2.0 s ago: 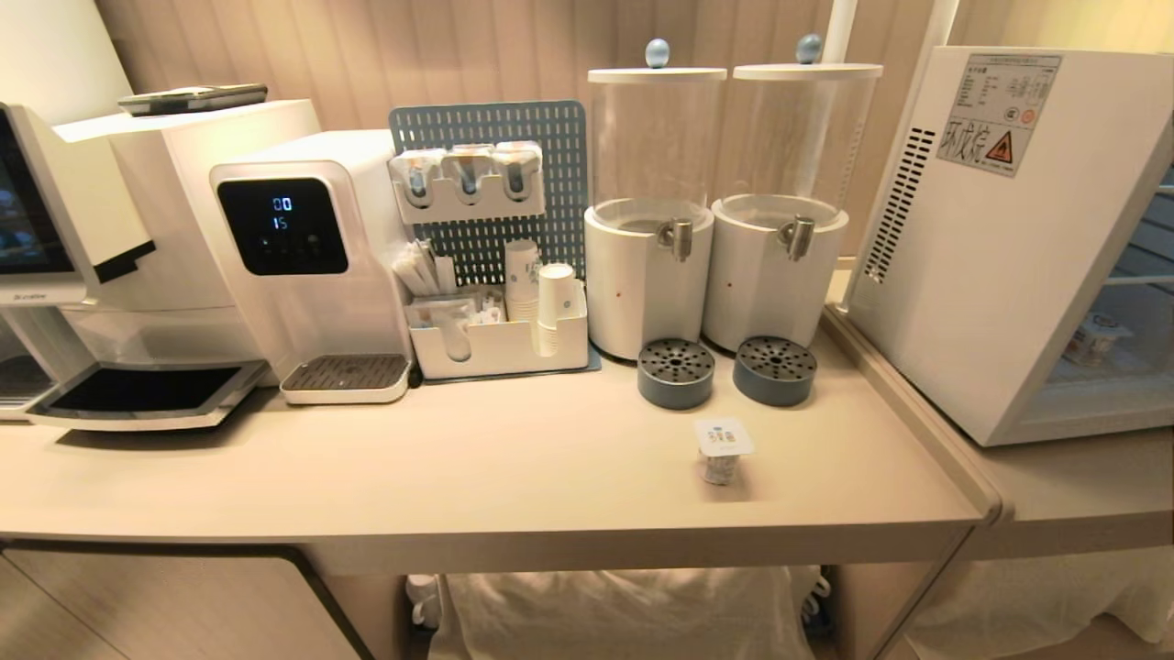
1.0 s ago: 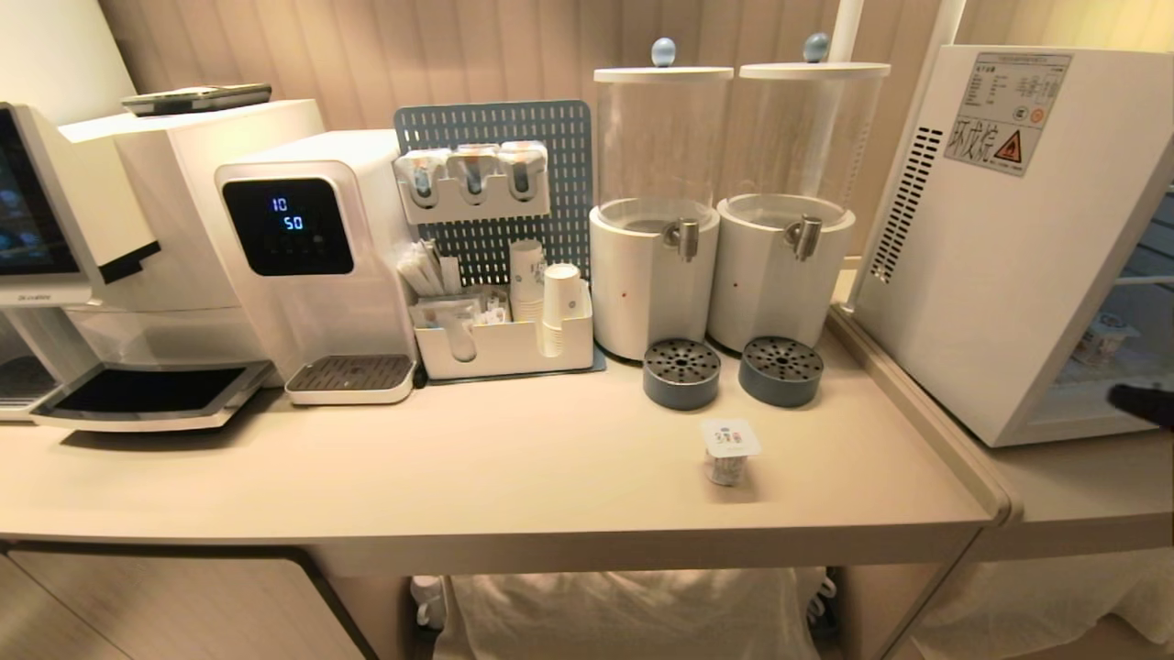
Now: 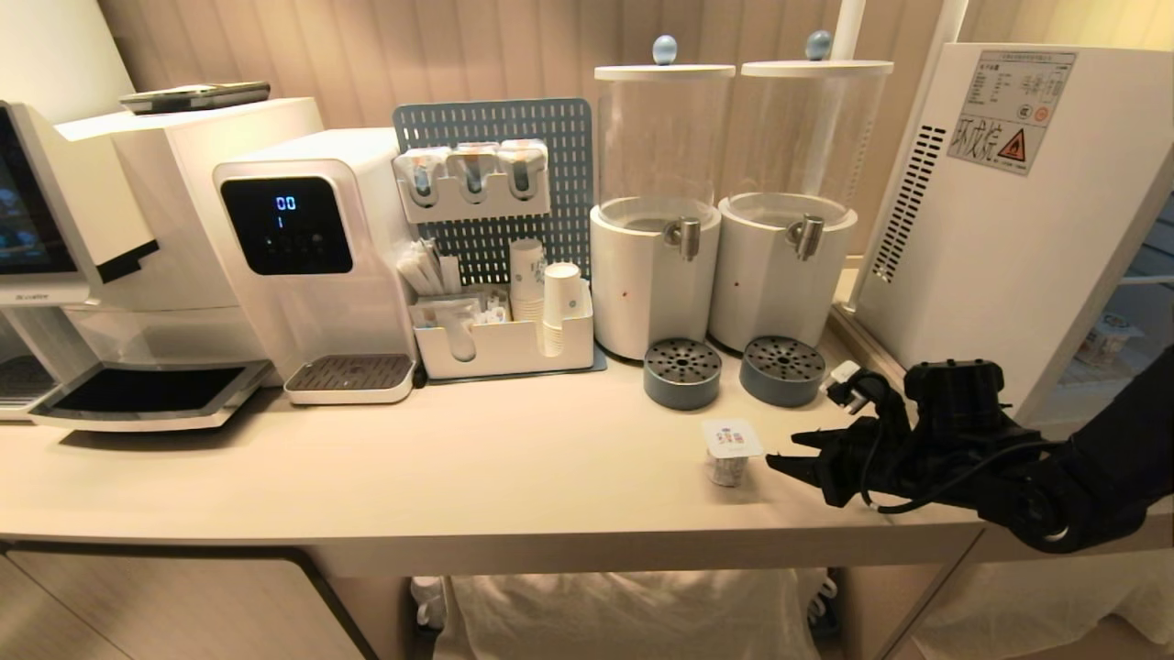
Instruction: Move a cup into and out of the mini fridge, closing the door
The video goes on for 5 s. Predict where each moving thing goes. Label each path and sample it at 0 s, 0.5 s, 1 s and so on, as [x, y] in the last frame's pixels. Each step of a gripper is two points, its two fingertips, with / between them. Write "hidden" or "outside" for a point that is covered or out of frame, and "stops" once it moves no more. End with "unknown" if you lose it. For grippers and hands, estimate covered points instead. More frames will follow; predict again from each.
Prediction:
small white yogurt cup: [728, 451] [727, 446] [719, 420] [717, 417] [723, 414] [769, 389] [851, 341] hidden hidden hidden hidden
robot's right gripper: [767, 462]/[793, 438] [734, 469]/[771, 436] [704, 438]/[754, 407] [688, 454]/[737, 423] [693, 433]/[725, 413] [720, 416]/[740, 406] [874, 361]/[908, 350] [857, 296]/outside outside stops

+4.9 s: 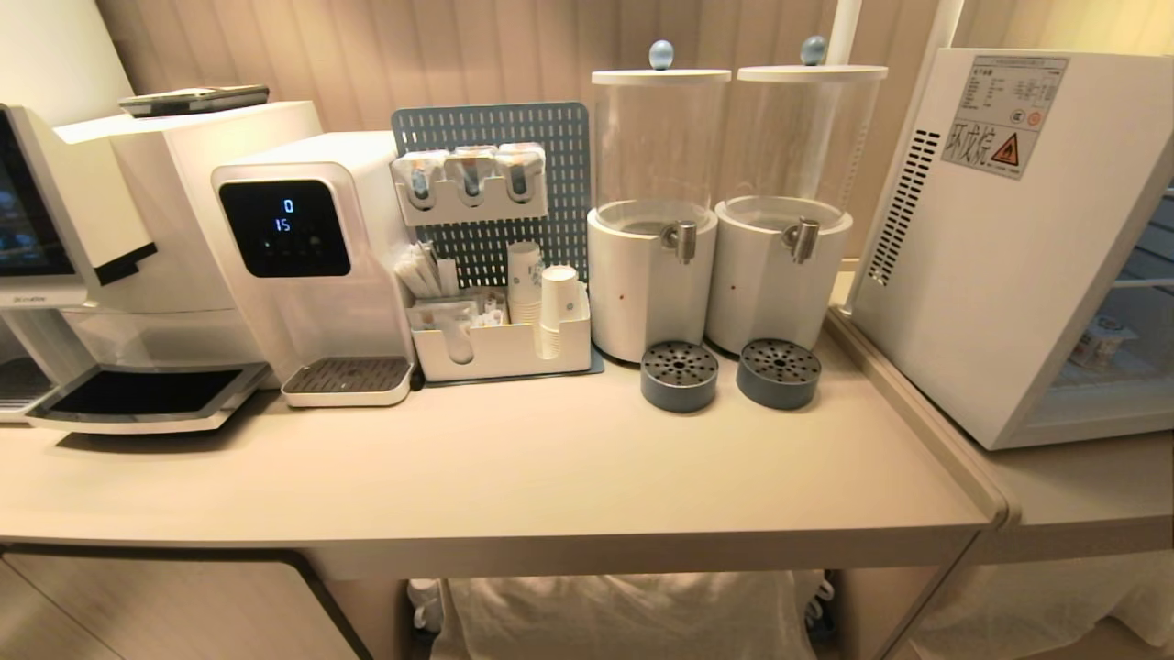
small white yogurt cup: hidden hidden hidden hidden hidden hidden hidden hidden hidden [1045, 372] [848, 371]
white-framed glass mini fridge door: hidden [1163, 425] [1141, 392] [1120, 334] [1097, 298] [1084, 289] [1074, 285] stops
robot's right gripper: outside outside outside outside outside outside outside outside outside [954, 418]/[972, 394] [791, 396]/[806, 378]

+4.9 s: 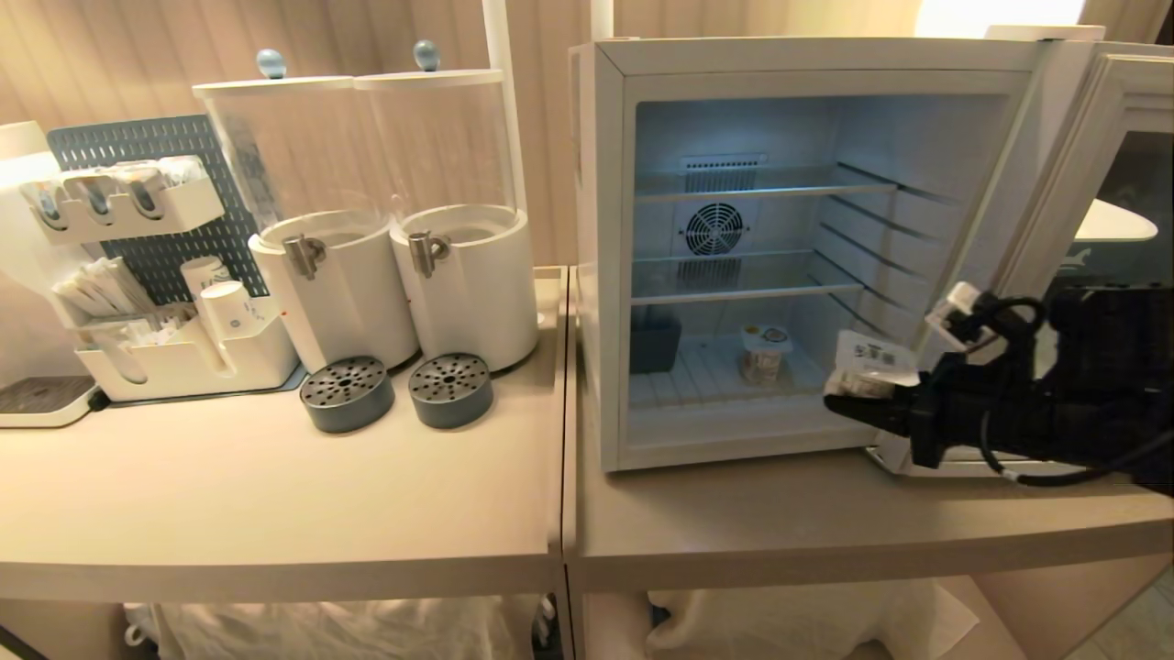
small white yogurt cup: [868, 372] [793, 366] [725, 362] [702, 364] [701, 359] [700, 359] [699, 359] [698, 359] [697, 359] [696, 358] [686, 332]
white-framed glass mini fridge door: [1068, 279] [1069, 279] [1069, 279] [1069, 279] [1069, 279] [1069, 279] [1069, 279] [1066, 280] [1064, 280] [1063, 279] [1044, 253]
robot's right gripper: [823, 403]/[839, 383] [730, 386]/[746, 371] [698, 380]/[715, 371] [681, 384]/[699, 375] [681, 380]/[701, 371] [686, 391]/[723, 373] [739, 374]/[790, 347] [1103, 349]/[1105, 348] outside stops

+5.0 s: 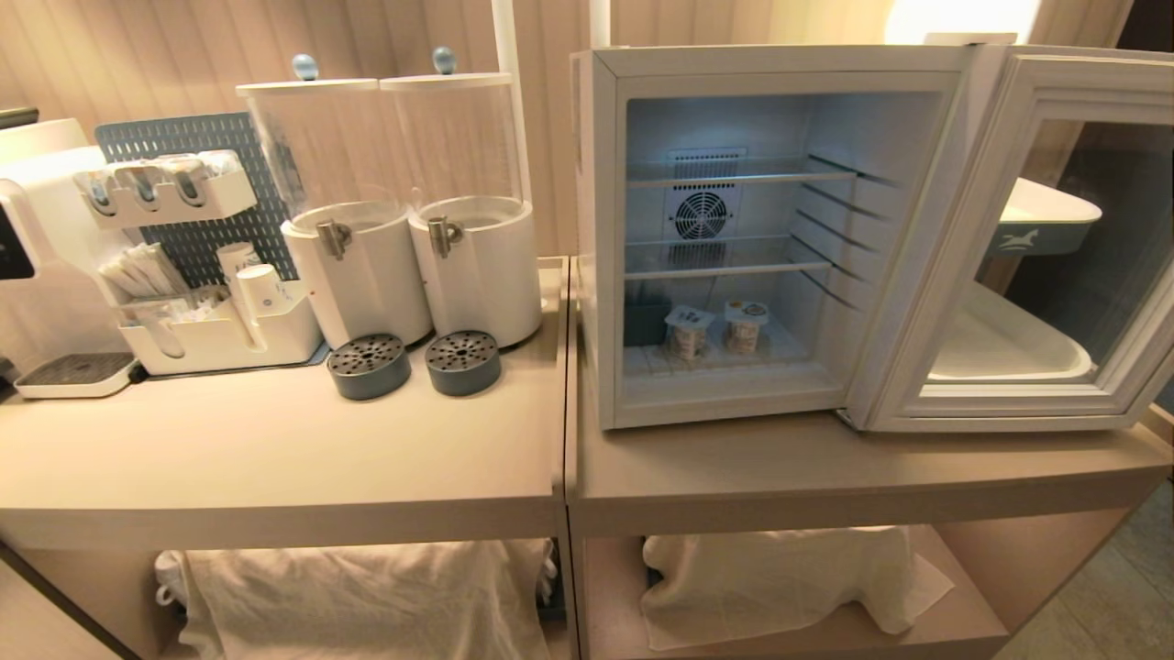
small white yogurt cup: [686, 332] [665, 350] [620, 366] [562, 380] [485, 382] [415, 383] [416, 373] [418, 362] stops
white-framed glass mini fridge door: [1044, 253] [1034, 267] [1012, 280] [981, 293] [908, 295] [801, 297] [788, 290] [771, 280] stops

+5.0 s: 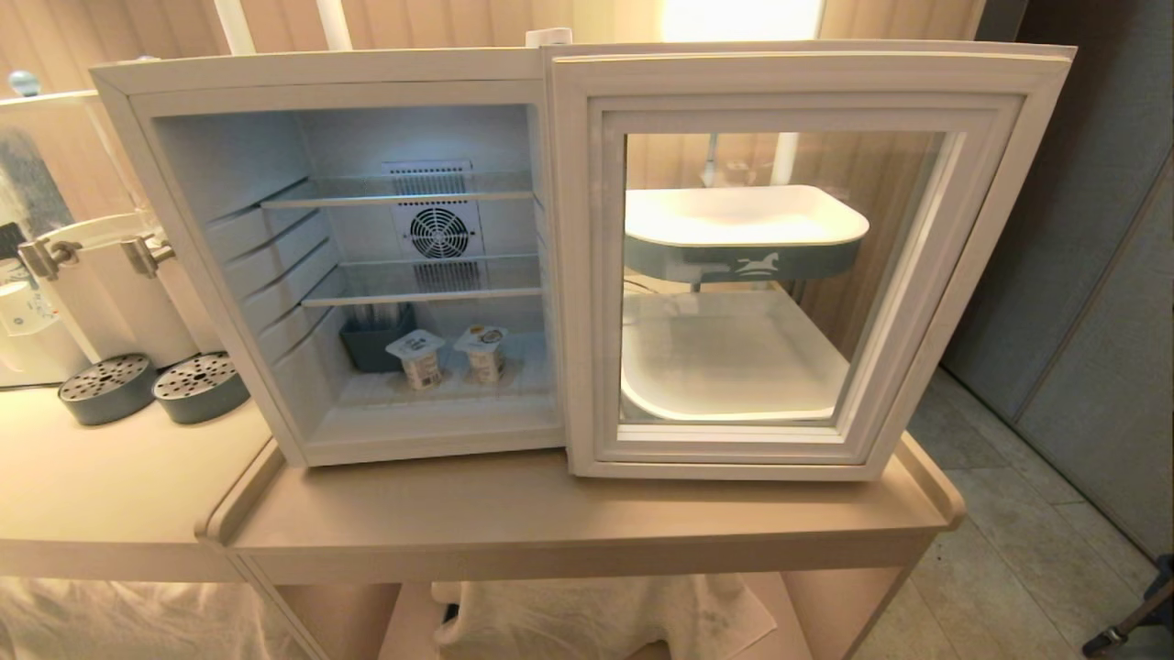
white-framed glass mini fridge door: [765, 277] [765, 277] [765, 277] [766, 276] [768, 275] [769, 275] [769, 275] [776, 279] [804, 301] [823, 330] [821, 348]
robot's right gripper: outside outside outside outside [1084, 179]/[1084, 179] [928, 224]/[928, 224] [892, 236]/[892, 236] [930, 221]/[930, 221] [984, 213]/[985, 214] [1019, 243]/[1019, 243] [1012, 351]/[1013, 350]

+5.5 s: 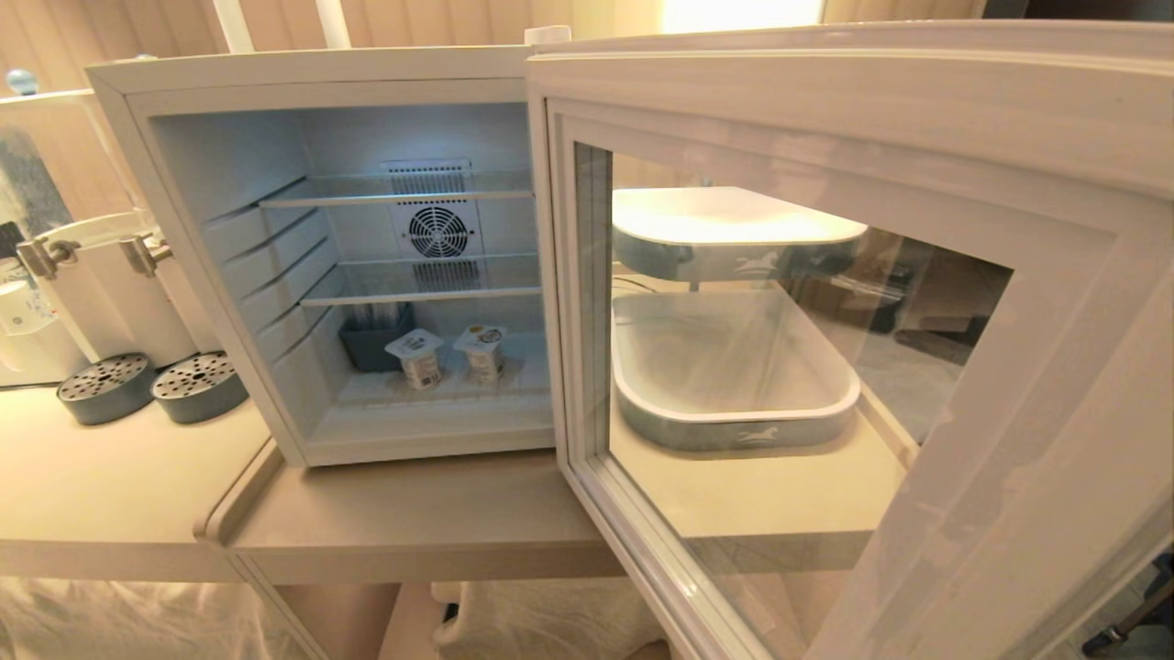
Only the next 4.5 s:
white-framed glass mini fridge door: [813, 358] [797, 361] [785, 363] [771, 366] [770, 359] [405, 358] [293, 348] [319, 314] [354, 288] [354, 288]
robot's right gripper: [1030, 399]/[1030, 396] [865, 273]/[864, 268] [1140, 376]/[1135, 371] [857, 338]/[856, 335] [724, 339]/[725, 336] [528, 321]/[531, 319] [356, 202]/[361, 201] [352, 336]/[355, 334] [396, 360]/[399, 358] [537, 215]/[540, 214]

